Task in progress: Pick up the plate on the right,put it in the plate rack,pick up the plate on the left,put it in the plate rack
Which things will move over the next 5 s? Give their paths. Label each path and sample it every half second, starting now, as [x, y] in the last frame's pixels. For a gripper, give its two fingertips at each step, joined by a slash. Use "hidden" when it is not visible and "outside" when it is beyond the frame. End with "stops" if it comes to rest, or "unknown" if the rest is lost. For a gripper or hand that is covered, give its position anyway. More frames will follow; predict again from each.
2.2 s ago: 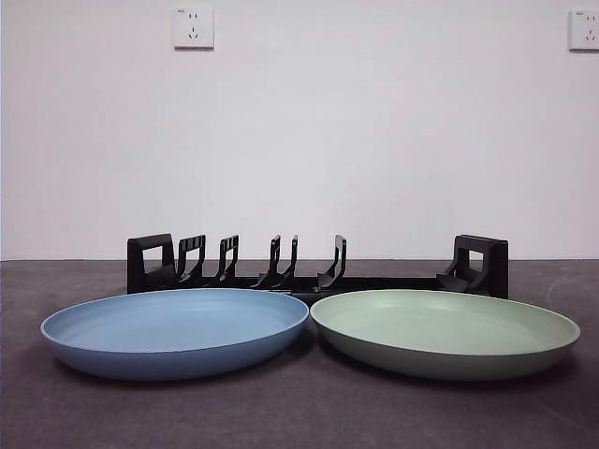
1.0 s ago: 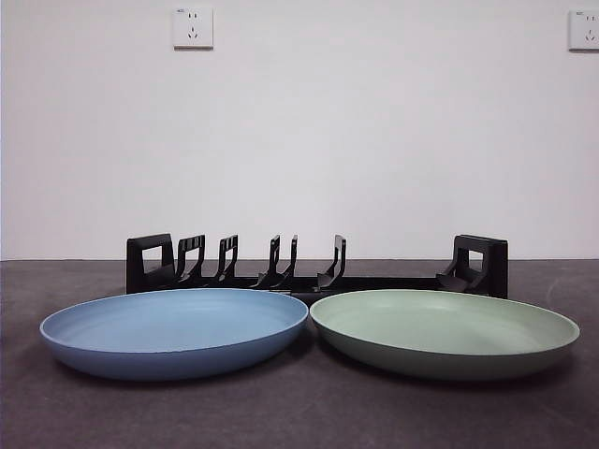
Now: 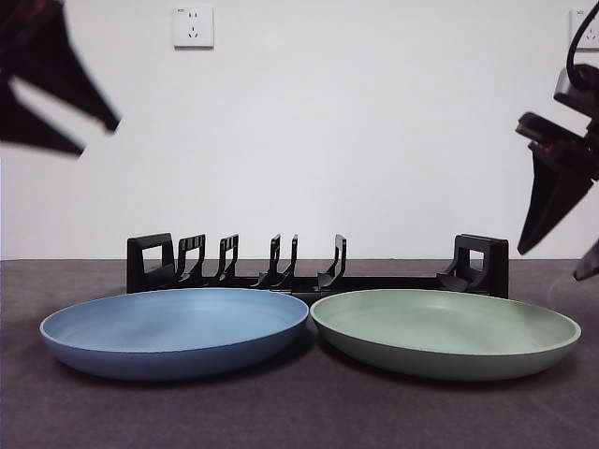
green plate: [445, 334] [445, 334] [466, 311] [429, 238] [395, 224] [376, 228] [357, 137] [299, 81] [231, 106] [227, 147] [223, 188]
left gripper: [116, 126]/[81, 152] [212, 56]/[179, 72] [295, 116]/[271, 119] [358, 202]/[345, 181] [369, 234]/[360, 211] [372, 236]/[363, 218] [367, 104]/[356, 94] [315, 21]/[303, 18] [246, 55]/[237, 52] [244, 98]/[235, 94] [244, 143]/[234, 138]
right gripper: [520, 252]/[576, 277] [538, 325]/[570, 339] [563, 302]/[577, 310] [537, 232]/[552, 242] [496, 181]/[527, 206] [458, 112]/[512, 160] outside outside outside [529, 3]/[588, 0] [529, 3]/[588, 0]

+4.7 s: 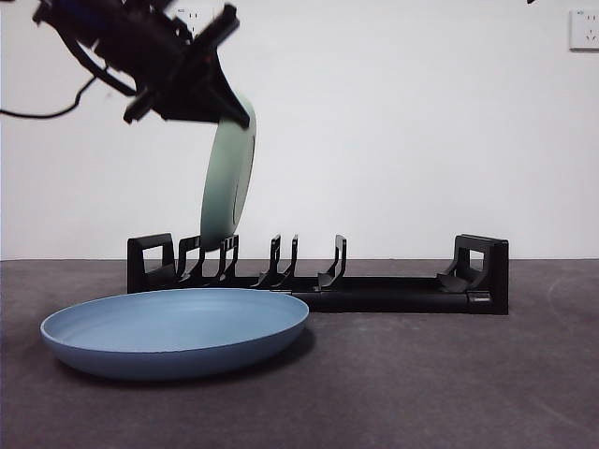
green plate: [228, 171] [219, 199] [215, 210] stops
blue plate: [174, 333] [174, 333] [174, 333] [174, 333] [174, 333] [174, 333] [191, 338] [264, 243] [340, 130] [371, 116] [383, 127]
left gripper: [247, 124]/[237, 121] [242, 154]/[233, 150] [243, 167]/[214, 172] [242, 83]/[204, 100] outside outside outside [303, 81]/[296, 62] [356, 89]/[349, 67] [385, 114]/[378, 92] [394, 125]/[387, 105]
right gripper: [529, 3]/[588, 0] [529, 3]/[588, 0] [529, 5]/[588, 0] [490, 12]/[551, 60] [347, 152]/[399, 205] [286, 294]/[328, 326] [314, 333]/[333, 344] [387, 247]/[397, 251] [461, 135]/[474, 143] [492, 96]/[506, 111] [471, 39]/[531, 83]

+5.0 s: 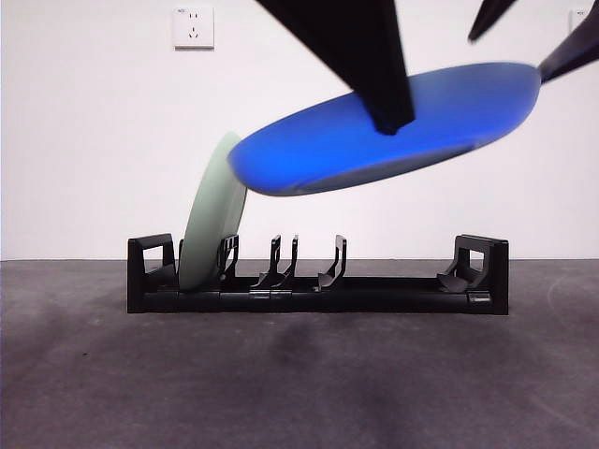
blue plate: [384, 129] [375, 80] [335, 45] [325, 100] [327, 152] [321, 186] [329, 206] [334, 214] stops
left gripper: [393, 129]/[386, 108] [422, 39]/[409, 33] outside [339, 29]/[330, 28] [345, 89]/[335, 88] [341, 125]/[332, 124] [357, 155]/[348, 153] [362, 165]/[341, 170] [377, 151]/[347, 162] [370, 74]/[354, 80] outside
right gripper: [471, 39]/[531, 83] outside outside outside outside outside outside outside outside [563, 2]/[569, 5] [594, 19]/[597, 25]

